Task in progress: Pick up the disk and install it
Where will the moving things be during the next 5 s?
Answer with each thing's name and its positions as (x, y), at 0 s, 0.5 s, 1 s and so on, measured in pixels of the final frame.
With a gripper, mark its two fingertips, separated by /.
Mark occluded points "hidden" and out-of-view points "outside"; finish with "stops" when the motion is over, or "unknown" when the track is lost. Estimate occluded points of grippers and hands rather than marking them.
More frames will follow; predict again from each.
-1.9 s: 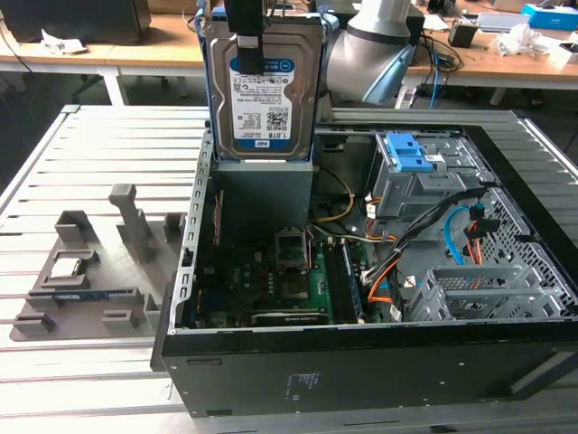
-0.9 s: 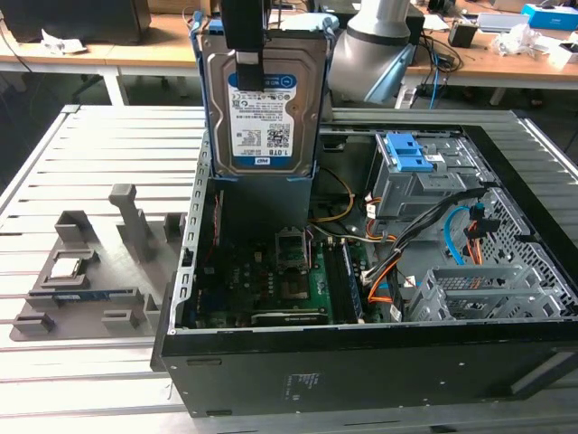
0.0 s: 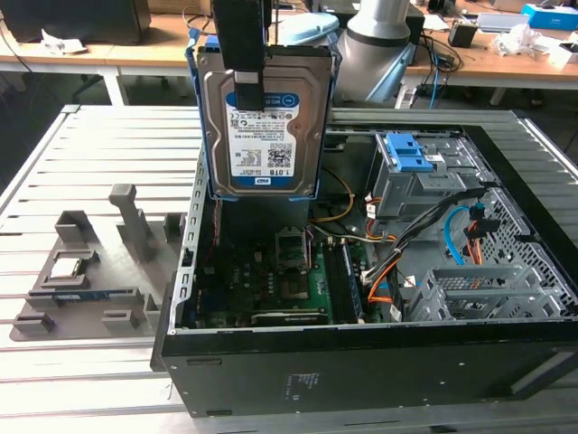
hard drive in blue caddy: (263, 121) (263, 130) (264, 142) (264, 156) (264, 167) (264, 181) (264, 198) (265, 207) (276, 211) (303, 211) (361, 211)
black two-finger gripper: (250, 110)/(250, 100) (250, 120)/(250, 109) (250, 134)/(250, 122) (249, 150)/(249, 138) (249, 162)/(249, 150) (249, 177)/(249, 164) (248, 196)/(248, 183) (249, 207)/(249, 192) (260, 212)/(260, 197) (288, 212)/(287, 197) (354, 212)/(351, 197)

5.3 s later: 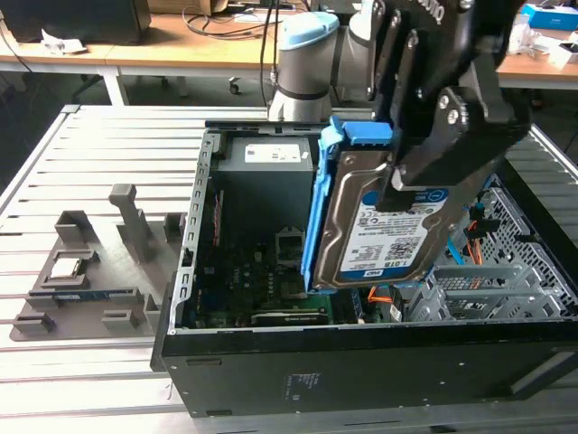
hard drive in blue caddy: (396, 212) (423, 212) (449, 212) (473, 212) (491, 212) (509, 213) (527, 213) (538, 213) (545, 212) (551, 210) (555, 210)
black two-finger gripper: (393, 212)/(389, 197) (422, 212)/(418, 197) (452, 212)/(446, 198) (479, 212)/(473, 198) (501, 212)/(493, 199) (522, 213)/(514, 200) (543, 214)/(535, 200) (556, 214)/(547, 200) (563, 213)/(554, 200) (570, 213)/(561, 199) (575, 212)/(566, 199)

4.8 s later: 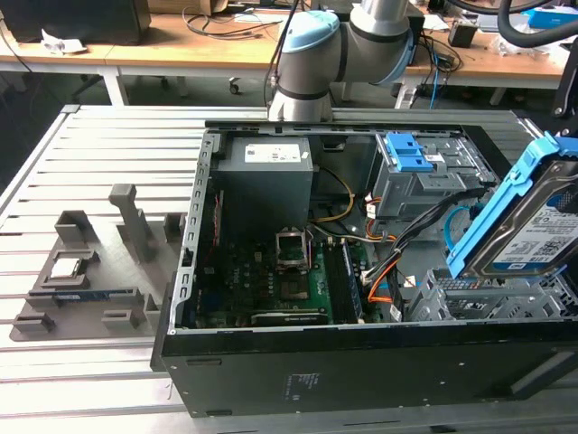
hard drive in blue caddy: (555, 210) (555, 210) (552, 213) (546, 218) (540, 222) (533, 226) (527, 230) (516, 240) (508, 247) (499, 257) (493, 266)
black two-finger gripper: (574, 212)/(565, 199) (575, 212)/(566, 199) (572, 216)/(563, 202) (567, 221)/(558, 207) (560, 223)/(551, 210) (552, 226)/(544, 213) (544, 230)/(536, 217) (530, 241)/(523, 229) (522, 249)/(516, 237) (512, 260)/(506, 248) (510, 264)/(502, 250)

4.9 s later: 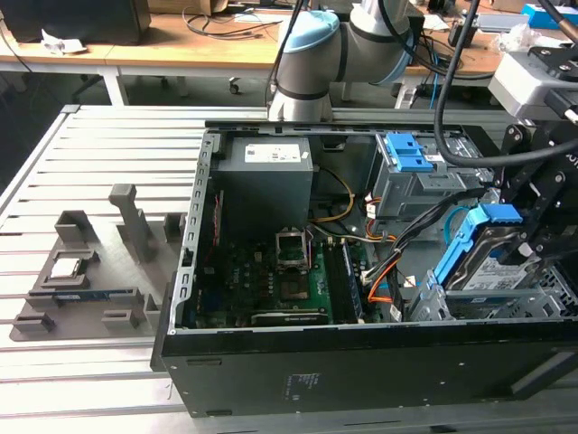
hard drive in blue caddy: (496, 261) (483, 286) (475, 300) stops
black two-finger gripper: (509, 264)/(504, 252) (510, 266)/(495, 241) (510, 265)/(492, 237) (505, 259)/(495, 242) (505, 255)/(499, 246) (514, 248)/(508, 240) (521, 241)/(509, 228) (503, 235)/(492, 223) (494, 232)/(481, 219) stops

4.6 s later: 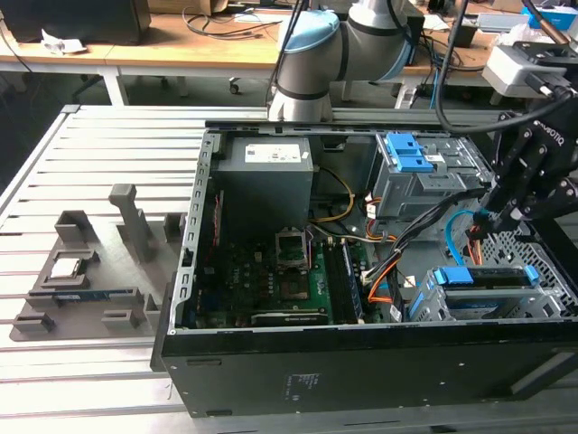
black power connector with orange wires: (481, 230) (482, 230) (482, 231) (482, 231) (485, 235) (499, 253) (501, 259) (504, 264) stops
black two-finger gripper: (499, 235)/(479, 219) (497, 235)/(480, 221) (495, 235)/(482, 224) (493, 235)/(483, 226) (494, 239)/(487, 232) (505, 261)/(499, 254) (505, 266)/(500, 259) (507, 270)/(501, 263) stops

